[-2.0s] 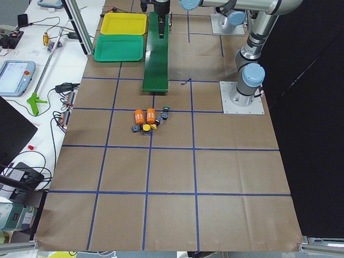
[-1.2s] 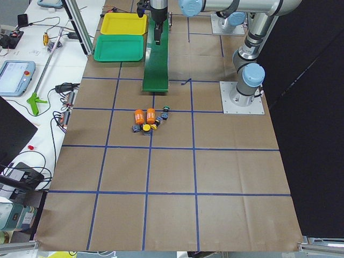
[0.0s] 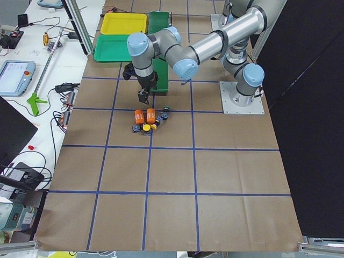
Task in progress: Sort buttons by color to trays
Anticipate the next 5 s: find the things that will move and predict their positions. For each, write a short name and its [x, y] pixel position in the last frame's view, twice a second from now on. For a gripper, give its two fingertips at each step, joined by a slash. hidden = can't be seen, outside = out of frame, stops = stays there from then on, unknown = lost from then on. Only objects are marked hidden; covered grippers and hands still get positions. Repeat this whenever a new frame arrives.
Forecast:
yellow push button: [146, 130] [146, 130] [146, 130] [146, 130] [146, 130] [147, 130] [149, 112] [151, 95] [153, 80] [156, 70] [157, 69]
robot's left gripper: [148, 102]/[155, 88] [144, 123]/[153, 111] [142, 132]/[150, 119] [142, 135]/[150, 123] [144, 133]/[149, 125] [144, 133]/[148, 126] [144, 128]/[147, 123] [149, 102]/[152, 97] [152, 78]/[154, 73] [154, 71]/[156, 67] [155, 71]/[156, 68]
robot's right gripper: outside outside outside outside outside outside outside outside outside [171, 1]/[158, 1] [174, 7]/[162, 8]

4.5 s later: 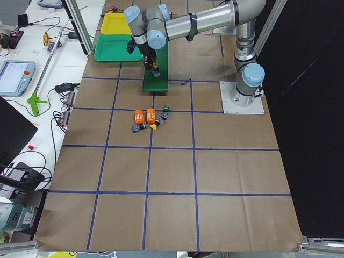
yellow push button: [156, 69] [157, 69] [156, 66] [155, 65] [156, 66] [156, 67] hidden hidden hidden [157, 48] [157, 44]
robot's left gripper: [154, 71]/[156, 67] [155, 71]/[156, 68] [154, 69]/[156, 66] [154, 66]/[156, 63] [154, 68]/[157, 63] [151, 67]/[155, 60] [147, 71]/[151, 61] [148, 91]/[153, 80] [150, 105]/[158, 95] [145, 109]/[157, 102] [141, 112]/[154, 109]
robot's right gripper: [171, 2]/[158, 1] [174, 8]/[162, 8] [175, 9]/[163, 10] [175, 10]/[162, 12] [175, 10]/[162, 12] [175, 10]/[162, 11] [175, 10]/[162, 11] [175, 10]/[162, 12] [174, 11]/[161, 12] [170, 19]/[157, 18] [164, 34]/[151, 32]

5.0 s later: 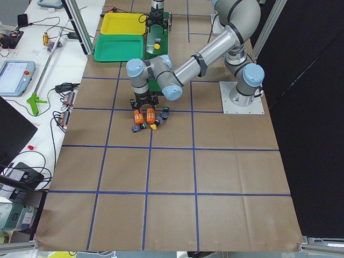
yellow push button: [157, 44] [158, 39] [158, 34] [156, 28] [152, 18] [142, 18] [137, 24] [135, 27] stops
orange cylinder: [151, 116] [149, 115] [147, 115] [147, 107] [149, 83] [156, 75] [158, 72] [158, 67] [157, 60] [156, 55] [156, 50]
robot's left gripper: [141, 112]/[154, 109] [143, 116]/[156, 113] [145, 117]/[154, 116] [142, 111]/[150, 110] [146, 84]/[154, 84] [154, 73]/[161, 73] [152, 75]/[164, 74] [150, 90]/[164, 88] [155, 103]/[170, 104] [159, 110]/[173, 112] [160, 113]/[172, 115]
robot's right gripper: [163, 35]/[151, 33] [164, 39]/[152, 38] [164, 35]/[155, 34] [162, 31]/[156, 30] [155, 20]/[150, 19] [144, 16]/[139, 15] [139, 25]/[133, 24] [142, 17]/[131, 14] [157, 11]/[144, 9] [168, 10]/[155, 9] [170, 12]/[157, 12]

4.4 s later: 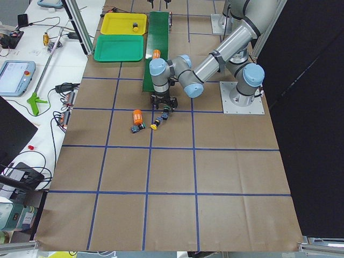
orange cylinder: [156, 56] [156, 51] [156, 47] [157, 42] [157, 37] [157, 33] [158, 29] [158, 25] [158, 20] hidden hidden
green push button: [165, 113] [165, 113] [164, 112] [163, 106] [158, 88] [157, 83] [157, 78] hidden hidden hidden [158, 57]
robot's left gripper: [158, 108]/[172, 111] [160, 112]/[173, 114] [161, 115]/[170, 116] [161, 112]/[168, 112] [156, 92]/[163, 92] [157, 78]/[163, 78] [154, 79]/[160, 79] [148, 85]/[162, 84] [150, 102]/[165, 102] [153, 113]/[167, 116] [153, 118]/[167, 122]
robot's right gripper: [166, 9]/[154, 9] [169, 11]/[157, 11] [170, 13]/[158, 13] [170, 14]/[158, 14] [170, 14]/[157, 14] [170, 14]/[157, 14] [170, 14]/[157, 14] [170, 15]/[157, 14] [169, 23]/[156, 22] [167, 36]/[154, 35] [166, 45]/[153, 43]

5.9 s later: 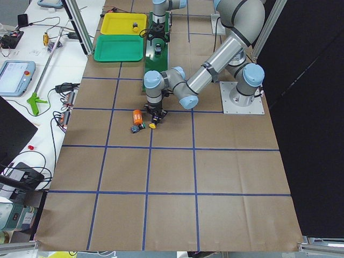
green push button: [158, 49] hidden hidden hidden [135, 24] [132, 34] [128, 45] [126, 48] stops
yellow push button: [154, 123] [155, 107] [155, 91] [156, 79] [157, 75] [157, 69] [157, 63] [157, 58] [157, 54] hidden hidden
orange cylinder: [138, 117] [138, 117] [138, 117] [138, 117] [138, 117] [138, 117] [138, 117] [137, 115] [139, 103] [149, 81] [156, 75]
robot's left gripper: [154, 116]/[159, 117] [153, 95]/[159, 96] [153, 81]/[158, 81] [152, 78]/[160, 77] [142, 80]/[156, 78] [130, 102]/[145, 99] [127, 119]/[142, 115] [130, 119]/[142, 117] [134, 105]/[142, 104] [148, 80]/[155, 79] [153, 77]/[162, 77]
robot's right gripper: [165, 46]/[152, 45] [165, 44]/[154, 42] [160, 38]/[155, 37] [153, 26]/[147, 25] [138, 28]/[132, 27] [133, 41]/[127, 40] [142, 34]/[130, 32] [159, 20]/[146, 20] [166, 21]/[154, 20] [165, 32]/[153, 31] [165, 38]/[153, 38]

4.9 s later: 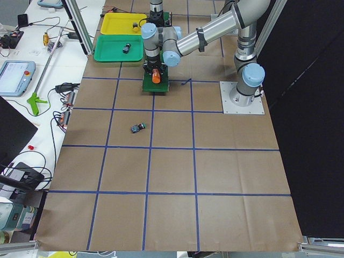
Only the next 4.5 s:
yellow push button: hidden hidden hidden [159, 30] [154, 21] [146, 19] [137, 22] [128, 25] [125, 26] [125, 26]
orange cylinder: [156, 76] [157, 74] hidden hidden [156, 54] [157, 51] [157, 45] [157, 40] hidden hidden
green push button: [138, 128] [138, 128] [138, 128] [138, 128] [138, 128] [138, 125] [138, 122] [139, 118] [145, 101] [155, 76]
robot's left gripper: [154, 77]/[161, 77] [149, 79]/[162, 78] [140, 87]/[154, 87] [135, 101]/[148, 105] [134, 115]/[146, 120] [135, 123]/[147, 128] [135, 126]/[144, 130] [136, 121]/[142, 123] [145, 95]/[151, 95] [152, 78]/[158, 77]
robot's right gripper: [166, 37]/[154, 36] [167, 40]/[155, 40] [165, 37]/[155, 37] [163, 32]/[158, 32] [156, 21]/[152, 21] [141, 17]/[136, 17] [130, 24]/[126, 23] [132, 22]/[122, 20] [144, 13]/[133, 12] [165, 13]/[153, 12]

